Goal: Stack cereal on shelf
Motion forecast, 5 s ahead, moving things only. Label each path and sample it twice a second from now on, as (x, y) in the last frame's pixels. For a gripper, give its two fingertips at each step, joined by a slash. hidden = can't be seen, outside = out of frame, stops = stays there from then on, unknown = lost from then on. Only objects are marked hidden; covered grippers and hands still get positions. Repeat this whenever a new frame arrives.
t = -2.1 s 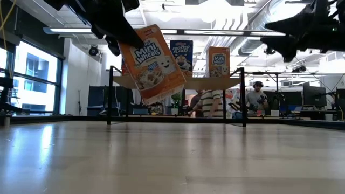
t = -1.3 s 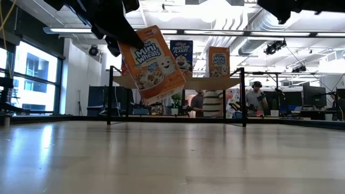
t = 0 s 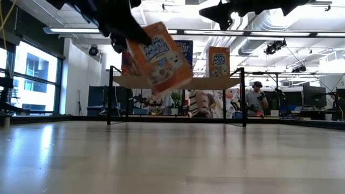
orange Mini Wheats cereal box: (159, 60) (167, 50) (168, 51) (168, 51) (168, 51) (169, 50) (171, 48) (171, 49) (171, 48) (172, 48) (175, 48)
robot's left gripper: (151, 51)/(151, 44) (158, 41)/(158, 34) (159, 42)/(159, 35) (159, 42)/(159, 35) (159, 42)/(159, 35) (160, 41)/(160, 35) (161, 40)/(162, 33) (162, 41)/(163, 35) (162, 41)/(163, 34) (162, 43)/(164, 32) (164, 32)/(166, 19)
robot's right gripper: outside/(199, 12) outside/(183, 1) outside/(180, 2) (179, 1)/(176, 18) (167, 11)/(163, 29) (166, 18)/(163, 35) (165, 21)/(163, 34) (165, 24)/(163, 33) (164, 23)/(163, 32) (164, 22)/(163, 31) (166, 26)/(165, 35)

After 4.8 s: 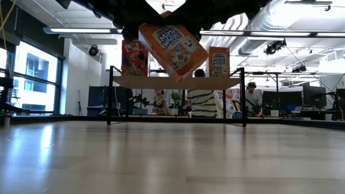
orange Mini Wheats cereal box: (173, 47) (178, 49) (197, 23) (224, 5) (240, 9) (237, 23) (235, 31) (235, 30) (234, 30) (232, 36) (228, 45)
robot's left gripper: (165, 37)/(167, 24) (162, 21)/(163, 7) (159, 10)/outside (159, 10)/outside (159, 10)/outside (138, 7)/outside outside (99, 14)/(88, 1) (89, 19)/(77, 7) (90, 34)/(78, 25) (91, 35)/(80, 27)
robot's right gripper: (166, 22)/(164, 31) (169, 28)/(168, 35) (190, 3)/(189, 10) outside outside (237, 8)/(236, 12) (237, 15)/(236, 20) (238, 14)/(237, 19) (239, 10)/(237, 15) (234, 21)/(233, 25) (232, 29)/(230, 33)

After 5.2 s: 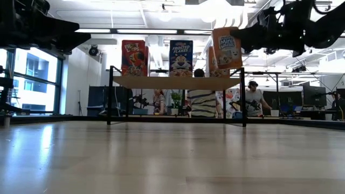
orange Mini Wheats cereal box: (227, 48) (225, 52) (223, 55) (222, 58) stops
robot's right gripper: (230, 34)/(227, 37) (226, 40)/(224, 43) (225, 42)/(223, 45) (224, 45)/(223, 48) (224, 46)/(223, 50) (224, 47)/(223, 50) (225, 45)/(223, 50) (227, 46)/(226, 51) (229, 48)/(228, 53) (237, 38)/(236, 44) (247, 17)/(245, 25)

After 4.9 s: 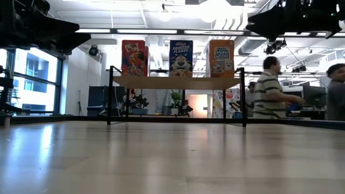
robot's right gripper: (247, 20)/(245, 28) (249, 4)/(243, 16) (242, 14)/(238, 28) (252, 18)/(246, 30) (266, 28)/(258, 39) (273, 39)/(265, 48) (270, 57)/(265, 63) (270, 59)/(264, 63) stops

